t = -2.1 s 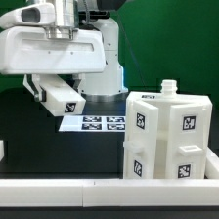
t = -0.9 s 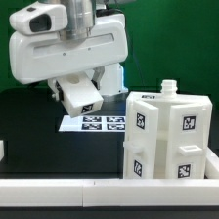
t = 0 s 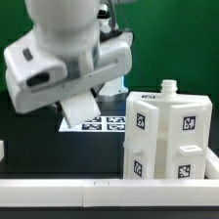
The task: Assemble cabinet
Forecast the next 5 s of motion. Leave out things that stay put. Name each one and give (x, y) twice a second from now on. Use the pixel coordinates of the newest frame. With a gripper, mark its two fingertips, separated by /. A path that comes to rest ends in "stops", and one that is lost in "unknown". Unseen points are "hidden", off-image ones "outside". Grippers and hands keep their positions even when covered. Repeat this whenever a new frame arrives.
white cabinet top block: (77, 100) (63, 111) (61, 116) (59, 122) (56, 124) stops
gripper: (58, 111)/(87, 100) (48, 120)/(77, 106) (38, 126)/(69, 117) (42, 130)/(72, 122) (38, 133)/(80, 120) (39, 134)/(81, 121) (31, 138)/(77, 123) (22, 118)/(70, 104) (20, 104)/(69, 94) (4, 106)/(55, 103) (14, 100)/(65, 101)

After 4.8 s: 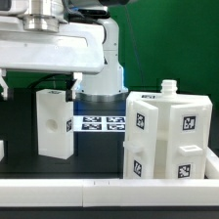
white cabinet top block: (55, 124) (55, 124) (55, 124) (56, 124) (59, 124) (61, 124) (62, 122) (67, 121) (63, 126) (66, 127) (60, 131)
gripper: (13, 99)/(64, 101) (25, 96)/(74, 94) (20, 100)/(64, 97) (43, 98)/(79, 96) (42, 102)/(78, 100) (44, 106)/(74, 104) (46, 105)/(72, 104) (44, 109)/(72, 104) (37, 114)/(67, 107) (42, 124)/(69, 116) (38, 129)/(66, 121)

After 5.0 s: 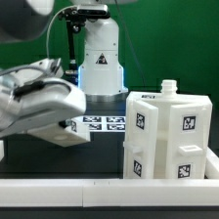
white cabinet top block: (60, 131) (62, 151) (63, 155) (63, 155) (63, 155) (63, 155) (63, 155) (63, 155) (59, 135) (64, 98) (97, 63)
gripper: (38, 129)/(66, 121) (31, 134)/(67, 124) (29, 132)/(71, 127) (22, 136)/(65, 133) (28, 146)/(66, 152) (30, 145)/(63, 152) (44, 147)/(73, 156) (44, 153)/(73, 163) (48, 154)/(68, 161) (47, 100)/(67, 101) (97, 58)/(121, 55)

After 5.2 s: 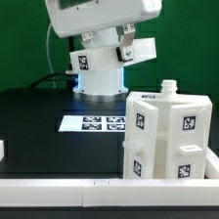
white cabinet top block: (114, 56) (124, 41) (155, 51) (169, 60) (170, 67) (170, 75) (171, 80) (174, 81) (182, 80) (188, 80) (179, 82)
white cabinet body with doors: (167, 140) (167, 140) (167, 140) (167, 140) (168, 139) (170, 139) (170, 139) (172, 139) (177, 139) (179, 140) (175, 141)
gripper: (98, 62)/(122, 60) (106, 46)/(136, 47) (136, 54)/(169, 56) (150, 61)/(187, 65) (151, 71)/(188, 74) (153, 81)/(190, 85) (153, 82)/(190, 85) (154, 82)/(187, 86) (169, 82)/(187, 86) (178, 81)/(186, 86) (179, 80)/(190, 86)

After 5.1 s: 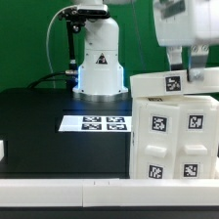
white cabinet top block: (177, 82) (177, 82) (177, 82) (177, 82) (177, 82) (177, 82) (178, 82) (182, 83) (186, 84) (185, 85) (183, 87)
white cabinet body with doors: (174, 141) (174, 141) (174, 141) (174, 141) (174, 141) (174, 141) (175, 141) (177, 141) (179, 141) stops
gripper: (178, 76)/(194, 81) (177, 60)/(216, 60) (174, 58)/outside (175, 62)/outside (181, 67)/(212, 61) (182, 77)/(194, 69) (177, 85)/(192, 76) (175, 83)/(197, 79) (166, 82)/(205, 81) (164, 81)/(205, 82) (164, 83)/(192, 86)

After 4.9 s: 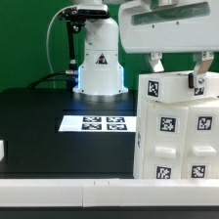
white cabinet top block: (183, 87) (181, 87) (181, 87) (181, 87) (181, 87) (181, 87) (181, 87) (181, 87) (182, 86) (176, 86) (183, 86)
white cabinet body with doors: (180, 142) (179, 142) (179, 142) (179, 142) (179, 142) (179, 142) (179, 142) (179, 142) (179, 142) (174, 143) (177, 143)
gripper: (163, 84)/(193, 86) (159, 83)/(199, 86) (160, 71)/(217, 72) (161, 71)/(214, 67) (172, 71)/(208, 65) (187, 70)/(192, 64) (202, 76)/(174, 68) (193, 85)/(158, 74) (181, 86)/(160, 78) (158, 85)/(161, 80) (156, 81)/(185, 81)

